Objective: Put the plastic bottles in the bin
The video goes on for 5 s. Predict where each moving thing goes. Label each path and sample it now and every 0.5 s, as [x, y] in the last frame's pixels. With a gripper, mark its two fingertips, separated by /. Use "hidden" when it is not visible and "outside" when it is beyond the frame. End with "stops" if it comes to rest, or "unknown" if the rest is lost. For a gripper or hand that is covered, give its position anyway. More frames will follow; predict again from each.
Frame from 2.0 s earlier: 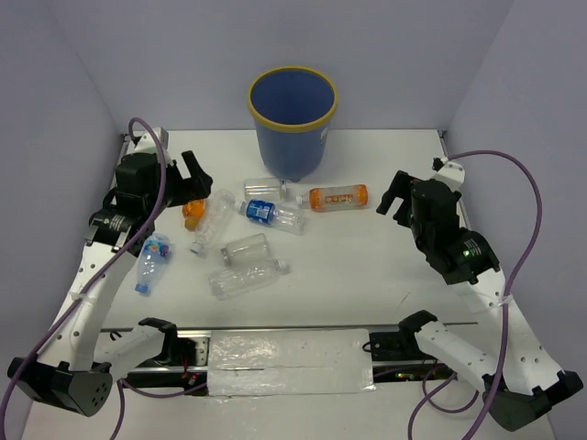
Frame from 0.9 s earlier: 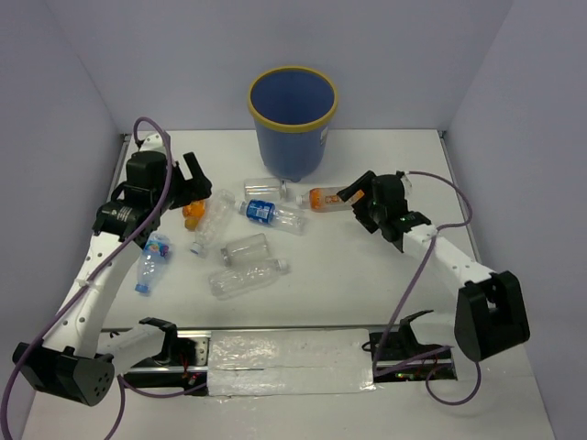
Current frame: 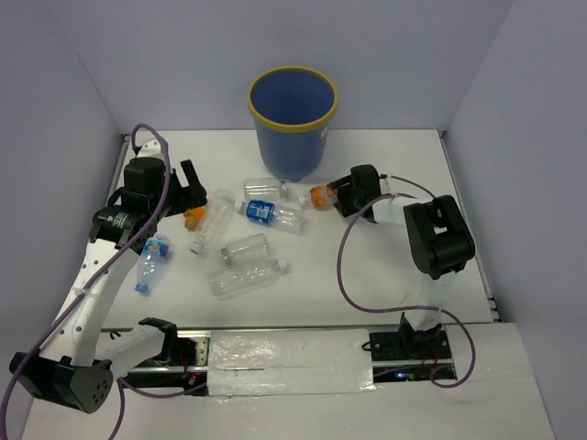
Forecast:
tall orange-label bottle: [334, 195] [368, 166] [346, 76] [295, 115] [298, 119] stops
blue-cap bottle with colourful label: [152, 262] [152, 262] [152, 262] [153, 262] [165, 261] [172, 249] [171, 133] [223, 70] [274, 92] [276, 118] [276, 120]
robot's left gripper: [172, 199]/[204, 190] [169, 205]/[200, 195] [139, 231]/[169, 216] [138, 251]/[166, 234] [144, 260]/[172, 246] [161, 253]/[180, 242] [149, 117]/[170, 105] [212, 55]/[231, 46] [258, 60]/[280, 49] [246, 94]/[274, 86] [185, 188]/[215, 181]
robot's right gripper: [330, 185]/[337, 204] [362, 161]/[370, 175] [328, 61]/[345, 74] [290, 89]/[321, 99] [304, 72]/[337, 85] [309, 83]/[342, 94] [344, 117]/[377, 128] [380, 197]/[413, 209] [384, 224]/[416, 236] [373, 220]/[406, 231] [357, 214]/[389, 222]

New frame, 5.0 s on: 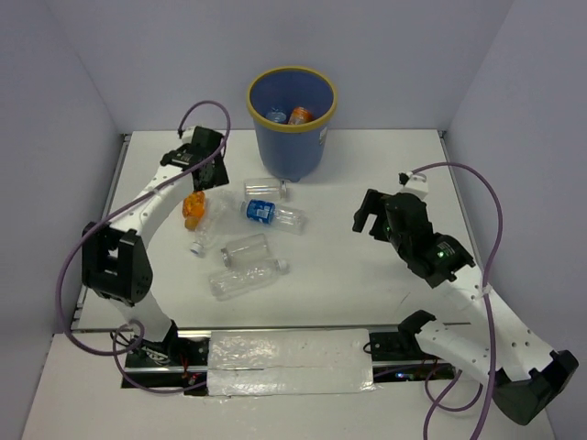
small orange bottle: [194, 208] [194, 208] [194, 204] [228, 85] [262, 42] hidden hidden hidden hidden hidden hidden
slim clear bottle: [213, 221] [213, 221] [223, 224] [223, 225] [223, 225] [223, 225] [223, 225] [223, 225] [229, 154] [238, 50] [287, 105]
robot's left gripper: [185, 188]/[215, 181] [178, 210]/[205, 202] [181, 212]/[203, 205] [215, 83]/[242, 78] [267, 76]/[292, 71] [238, 108]/[268, 104] [207, 202]/[237, 201] [208, 224]/[236, 223] [202, 180]/[226, 179] [221, 44]/[248, 43] [272, 74]/[300, 73]
robot's right gripper: [356, 214]/[389, 222] [349, 215]/[380, 221] [348, 215]/[379, 222] [348, 215]/[379, 222] [357, 220]/[388, 228] [354, 223]/[384, 231] [346, 220]/[377, 227] [345, 221]/[375, 228] [344, 221]/[374, 228] [345, 223]/[376, 229] [350, 228]/[381, 236]

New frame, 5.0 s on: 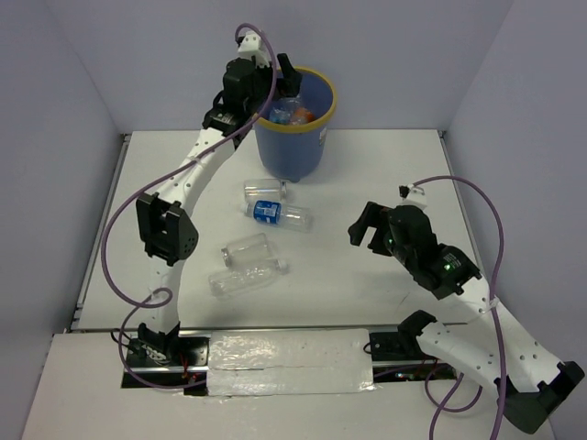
large clear bottle with white cap: [248, 278] [248, 278] [248, 278] [248, 278] [248, 278] [246, 278] [249, 275] [277, 227] [315, 128] hidden hidden
robot's left gripper: [272, 76]/[300, 74] [213, 124]/[246, 120] [176, 201]/[211, 196] [183, 211]/[217, 208] [184, 229]/[218, 227] [187, 229]/[220, 227] [189, 230]/[222, 228] [189, 231]/[222, 227] [203, 242]/[229, 226] [217, 261]/[233, 235] [218, 243]/[244, 229]
robot's right gripper: [350, 228]/[381, 236] [321, 238]/[351, 241] [286, 235]/[314, 245] [269, 219]/[297, 228] [272, 264]/[294, 284] [251, 258]/[270, 280] [253, 260]/[266, 274] [282, 223]/[300, 231] [343, 83]/[369, 93] [294, 93]/[328, 96] [308, 124]/[345, 127]

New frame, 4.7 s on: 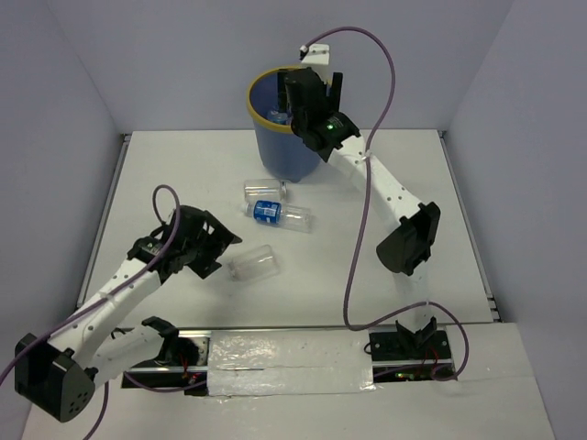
clear jar with silver lid: [253, 263] [250, 257] [246, 251] [250, 260] [251, 260] [288, 161] [316, 85] hidden [308, 115] stops
robot's left gripper: [220, 263]/[239, 239] [209, 240]/[237, 229] [183, 213]/[214, 198] [183, 217]/[213, 201] [187, 219]/[217, 204] [184, 223]/[214, 208] [195, 234]/[224, 218] [200, 236]/[228, 220] [203, 234]/[231, 218] [206, 234]/[233, 219] [197, 228]/[225, 212]
robot's right gripper: [292, 93]/[328, 96] [312, 183]/[342, 192] [279, 236]/[296, 257] [256, 247]/[271, 270] [248, 245]/[260, 264] [265, 159]/[286, 171] [310, 62]/[337, 72] [304, 91]/[337, 96] [328, 74]/[367, 81] [305, 204]/[336, 194] [285, 236]/[301, 212]

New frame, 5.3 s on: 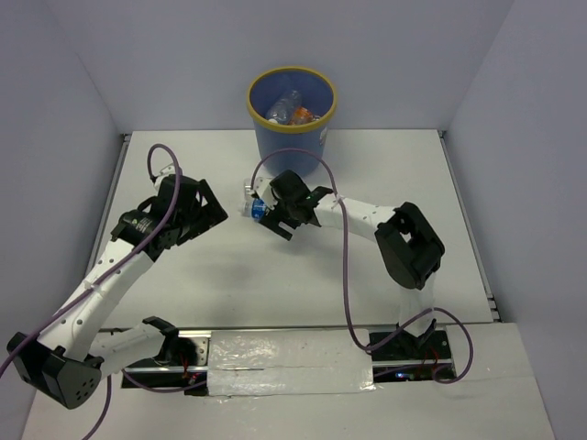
blue-label bottle with white cap: [276, 214] [277, 214] [278, 211] [275, 160] [286, 77] [280, 80] hidden [311, 106] stops
clear jar with silver lid: [265, 190] [266, 184] [265, 184] [260, 194] [260, 196] [264, 188] [265, 185] [264, 189] [263, 190] [269, 186] [255, 169]
robot's left gripper: [196, 229]/[224, 213] [196, 230]/[224, 214] [194, 231]/[222, 215] [170, 208]/[198, 189] [173, 210]/[200, 191] [175, 218]/[202, 199] [198, 213]/[223, 194] [231, 203]/[251, 182] [250, 192]/[266, 170] [259, 194]/[272, 172] [253, 191]/[268, 173]
robot's right gripper: [282, 232]/[296, 206] [286, 234]/[297, 210] [288, 234]/[296, 214] [292, 197]/[308, 175] [293, 115]/[317, 98] [282, 116]/[308, 97] [298, 106]/[329, 88] [335, 103]/[377, 91] [346, 162]/[384, 152] [366, 178]/[405, 170] [366, 185]/[404, 178]

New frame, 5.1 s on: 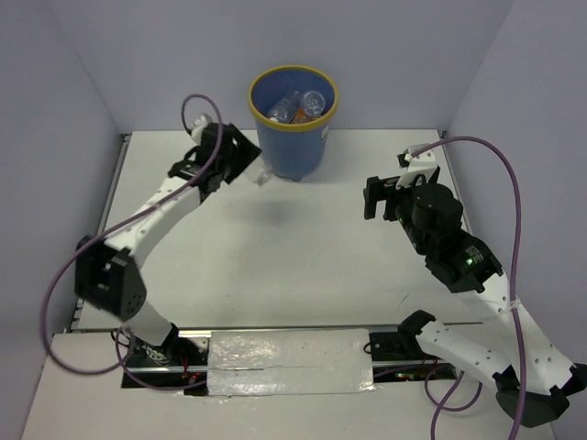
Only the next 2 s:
clear jar with silver lid: [251, 165] [258, 77] [278, 93] [275, 87] [273, 87]
robot's left gripper: [241, 168]/[259, 150] [244, 63]/[268, 50] [258, 90]/[285, 79] [202, 100]/[234, 90] unknown
robot's right gripper: [365, 189]/[403, 181] [363, 191]/[399, 188] [374, 196]/[410, 197] [377, 198]/[414, 202] unknown

